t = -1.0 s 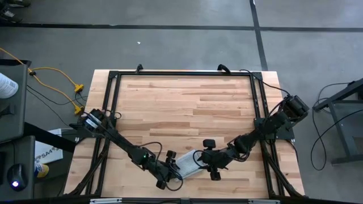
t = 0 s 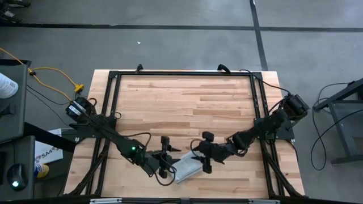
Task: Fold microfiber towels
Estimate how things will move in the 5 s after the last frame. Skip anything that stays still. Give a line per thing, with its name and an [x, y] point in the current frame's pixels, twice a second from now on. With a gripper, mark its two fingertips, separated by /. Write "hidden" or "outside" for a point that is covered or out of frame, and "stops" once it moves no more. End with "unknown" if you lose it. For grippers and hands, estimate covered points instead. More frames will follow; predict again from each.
robot's left gripper: [182, 151]/[181, 160] [171, 142]/[171, 150] [154, 131]/[154, 139] [147, 127]/[147, 135] [147, 126]/[147, 135] [147, 126]/[147, 135] [147, 127]/[146, 136] [147, 128]/[146, 136] [147, 128]/[146, 136] [147, 127]/[146, 136] [146, 131]/[145, 140]
robot's right gripper: [192, 158]/[192, 152] [193, 160]/[192, 154] [215, 156]/[211, 149] [248, 144]/[241, 138] [267, 136]/[259, 131] [272, 133]/[264, 128] [267, 137]/[259, 132] [245, 143]/[240, 137] [246, 152]/[241, 146] stops

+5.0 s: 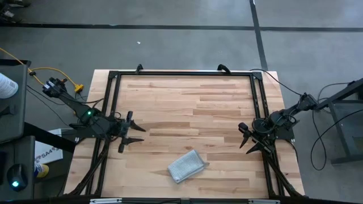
robot's left gripper: [146, 131]/[145, 140] [138, 139]/[133, 147] [128, 147]/[122, 154] [129, 149]/[123, 155] stops

